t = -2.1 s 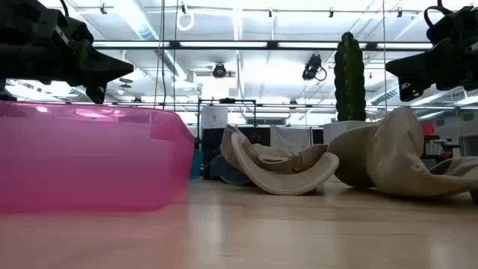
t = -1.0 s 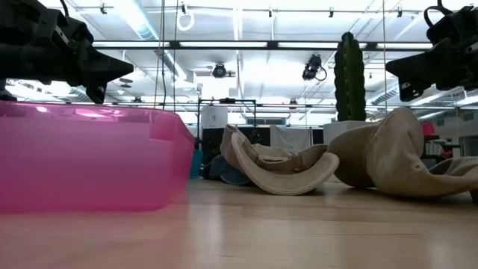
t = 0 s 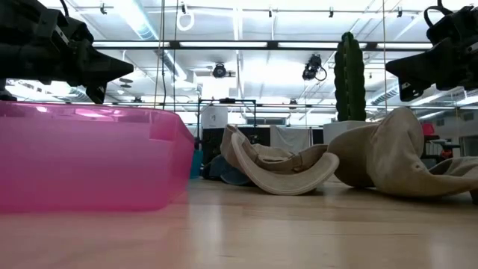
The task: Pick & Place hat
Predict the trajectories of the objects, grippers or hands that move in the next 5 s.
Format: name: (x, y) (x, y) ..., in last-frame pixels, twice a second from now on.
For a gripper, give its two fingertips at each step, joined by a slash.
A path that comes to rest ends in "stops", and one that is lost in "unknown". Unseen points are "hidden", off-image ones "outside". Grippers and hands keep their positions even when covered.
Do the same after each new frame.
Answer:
robot's left gripper: (133, 69)/(133, 69) (133, 69)/(133, 69) (133, 69)/(133, 69) (133, 68)/(133, 68) (123, 10)/(123, 10) outside outside outside outside outside outside
robot's right gripper: (387, 68)/(387, 68) (387, 68)/(387, 68) (387, 68)/(387, 68) (387, 65)/(386, 65) (392, 8)/(392, 9) outside outside outside outside outside/(452, 7) outside

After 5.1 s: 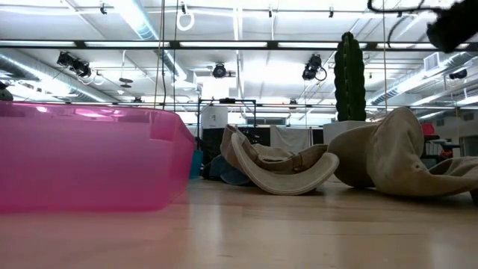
tan baseball cap: hidden hidden hidden hidden (475, 153) (454, 95) (412, 34) (321, 27) (288, 28) (277, 31) (266, 34)
khaki baseball cap: (408, 159) (408, 159) (408, 159) (408, 160) (409, 166) stops
robot's right gripper: outside outside outside outside outside outside (407, 9)/(407, 9) outside (288, 8)/(288, 8) (270, 4)/(270, 4) (266, 7)/(266, 7)

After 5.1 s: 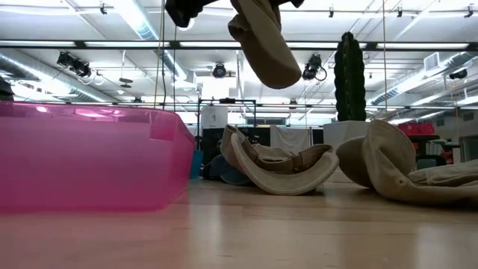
tan baseball cap: (264, 34) (260, 35) (252, 31) (242, 25) (216, 26) (182, 40) (160, 57) (164, 66) (168, 74) (163, 78) (156, 81)
robot's left gripper: outside outside outside outside outside outside (179, 26)/(180, 24) (169, 51)/(170, 50) (180, 50)/(182, 48) (174, 15)/(174, 13) (160, 50)/(159, 50)
robot's right gripper: (265, 6)/(265, 6) (264, 4)/(264, 4) (262, 0)/(262, 3) (289, 0)/(286, 15) (311, 4)/(310, 14) (310, 3)/(308, 12) outside/(301, 5) outside/(296, 0) outside/(293, 1) outside/(291, 1) outside/(290, 3)

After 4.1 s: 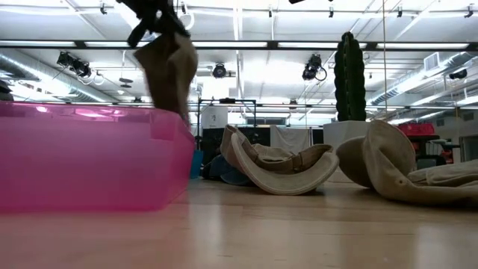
tan baseball cap: (169, 76) (162, 79) (155, 82) (148, 84) (140, 84) (144, 104) (152, 122) (155, 129) (161, 136) (163, 137) (165, 138)
robot's left gripper: (188, 36)/(189, 35) (170, 19)/(170, 18) (154, 56)/(152, 56) (143, 57)/(141, 57) (135, 57)/(134, 57) (131, 81)/(130, 80) (149, 102)/(148, 103) (154, 107)/(153, 107) (160, 121)/(159, 121) (155, 127)/(155, 127) (171, 125)/(171, 125)

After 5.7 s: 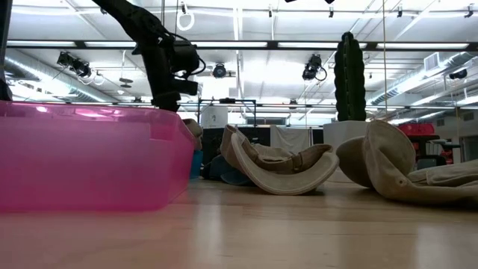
tan baseball cap: (169, 143) (167, 144) (166, 146) (167, 152) (167, 152) (168, 152) hidden hidden hidden hidden hidden
robot's left gripper: (176, 133)/(176, 133) (171, 134)/(171, 135) (166, 136)/(166, 136) (171, 141)/(171, 141) (170, 140)/(170, 141) (177, 139)/(177, 139) (170, 135)/(170, 138) (172, 100)/(178, 101) (192, 39)/(202, 27) (198, 11)/outside (196, 6)/outside
robot's right gripper: outside outside/(288, 0) outside/(288, 0) outside/(288, 0) outside/(288, 0) outside/(288, 0) outside/(288, 0) outside/(299, 3) (364, 10)/(366, 21) (433, 43)/(424, 59) outside

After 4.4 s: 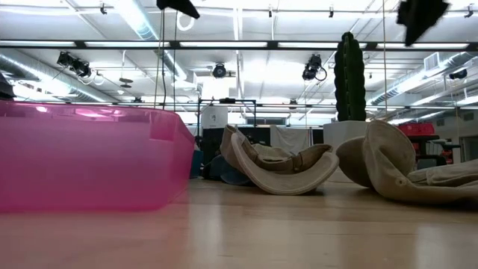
khaki baseball cap: (412, 168) (412, 168) (412, 168) (412, 169) (415, 170) (432, 164) (445, 119) (450, 52) (428, 10) (366, 6) (305, 2)
robot's left gripper: (198, 16)/outside (197, 5)/outside (196, 7)/outside (195, 8)/outside (195, 8)/outside (195, 7)/outside (196, 7)/outside (203, 1)/outside outside outside outside
robot's right gripper: (414, 33)/(408, 47) outside outside outside outside/(477, 212) outside outside outside outside outside outside

